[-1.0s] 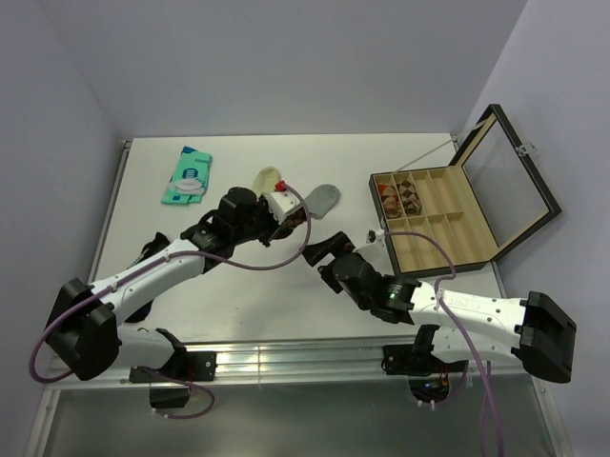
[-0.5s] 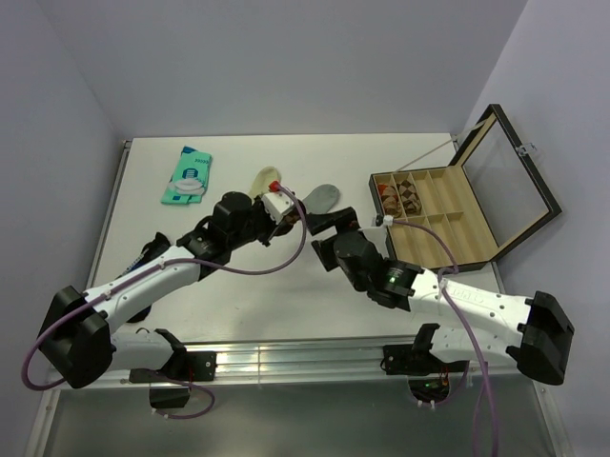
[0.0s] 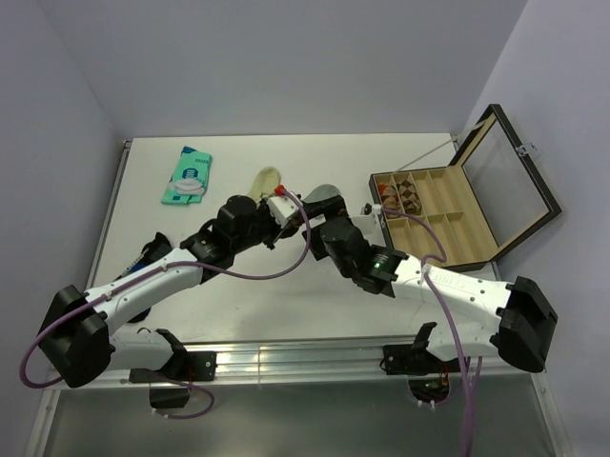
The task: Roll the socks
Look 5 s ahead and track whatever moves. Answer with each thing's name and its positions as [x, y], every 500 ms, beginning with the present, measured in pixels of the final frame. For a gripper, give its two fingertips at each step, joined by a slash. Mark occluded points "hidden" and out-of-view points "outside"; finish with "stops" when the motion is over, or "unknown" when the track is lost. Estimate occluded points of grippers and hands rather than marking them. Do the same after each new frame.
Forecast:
brown argyle sock roll: [292, 224] [293, 225] [293, 227] [296, 229] [296, 224] [299, 223] [303, 223] [305, 222] [308, 219] [315, 211] [344, 203]
robot's left gripper: [289, 219]/[291, 222] [290, 219]/[292, 222] [291, 224]/[293, 227] [293, 227]/[294, 230] [289, 221]/[290, 224] [289, 217]/[291, 220] [291, 219]/[293, 222] [294, 223]/[295, 225] [298, 223]/[301, 228] stops
robot's right gripper: [294, 205]/[304, 230] [294, 204]/[305, 229] [292, 201]/[304, 224] [289, 205]/[301, 224] [291, 207]/[306, 228] [287, 208]/[302, 230] [286, 205]/[299, 226] [293, 214]/[297, 219] [300, 213]/[304, 218] [305, 210]/[311, 214] [342, 195]/[347, 196]

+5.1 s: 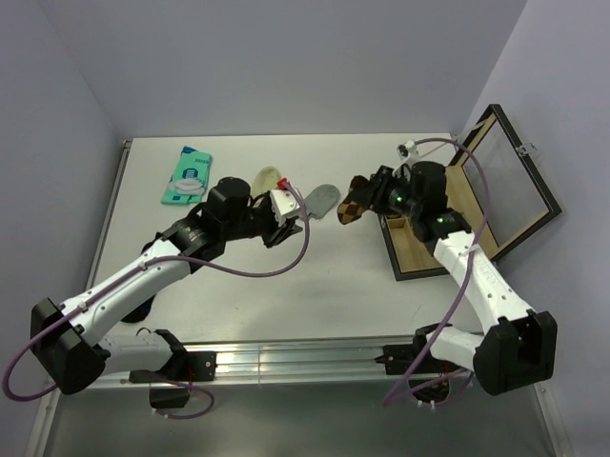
brown argyle sock roll: [354, 201] [383, 206] [394, 201] [401, 219] [404, 231] [405, 236] [413, 240] stops
robot's left gripper: [298, 218]/[302, 227] [296, 207]/[300, 216] [294, 214]/[296, 222] [295, 221]/[298, 228] [296, 225]/[298, 232] [298, 228]/[300, 235] [299, 229]/[300, 235] [298, 229]/[300, 235] [296, 228]/[298, 234] stops
robot's right gripper: [351, 194]/[356, 196] [377, 198]/[381, 199] [383, 207]/[387, 209] [396, 216]/[400, 218] [394, 227]/[399, 229] [401, 233]/[407, 234] [408, 238]/[415, 237] [405, 238]/[412, 237] [402, 237]/[414, 237] [399, 228]/[422, 232] [401, 219]/[425, 224]

